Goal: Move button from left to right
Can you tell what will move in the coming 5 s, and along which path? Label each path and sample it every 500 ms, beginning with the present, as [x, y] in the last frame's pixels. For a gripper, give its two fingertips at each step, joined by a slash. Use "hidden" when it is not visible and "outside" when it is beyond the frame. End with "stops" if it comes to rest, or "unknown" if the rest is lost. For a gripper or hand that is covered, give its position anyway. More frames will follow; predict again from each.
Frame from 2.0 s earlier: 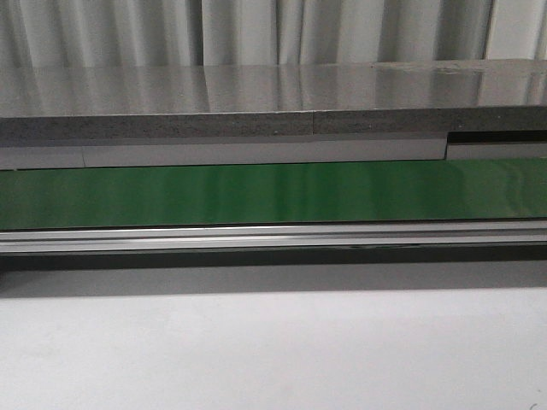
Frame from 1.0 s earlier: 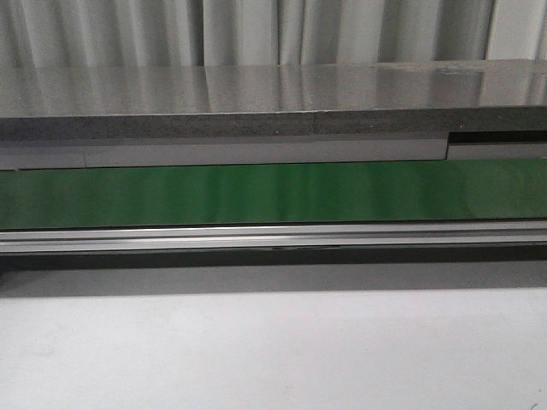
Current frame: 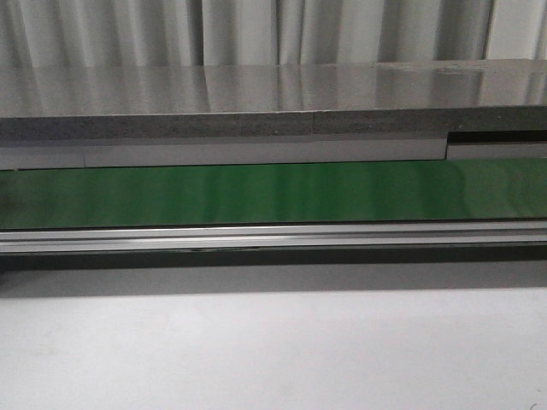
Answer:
black push button with yellow cap: hidden [2, 173] [15, 178] [37, 182] [71, 182] [108, 182] [145, 181] [180, 180] [216, 180] [253, 178] [287, 177]
robot's left gripper: outside outside/[11, 157] outside outside outside stops

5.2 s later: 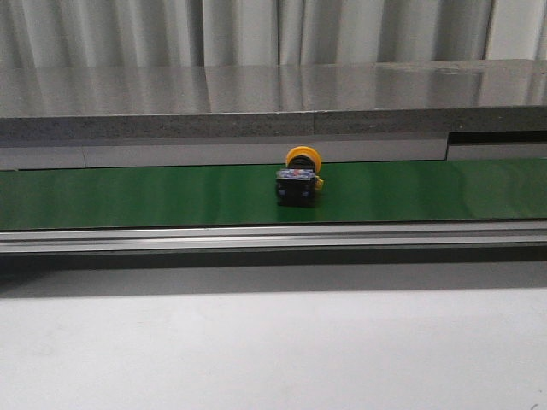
black push button with yellow cap: [299, 177] [338, 176] [376, 175] [413, 174] [423, 179] [438, 141] hidden hidden hidden hidden hidden
robot's right gripper: outside [535, 71]/outside [395, 108]/[451, 115] [379, 165]/[430, 169] [394, 178]/[421, 179] [404, 149]/[432, 150] [503, 93]/[532, 94] outside outside outside outside

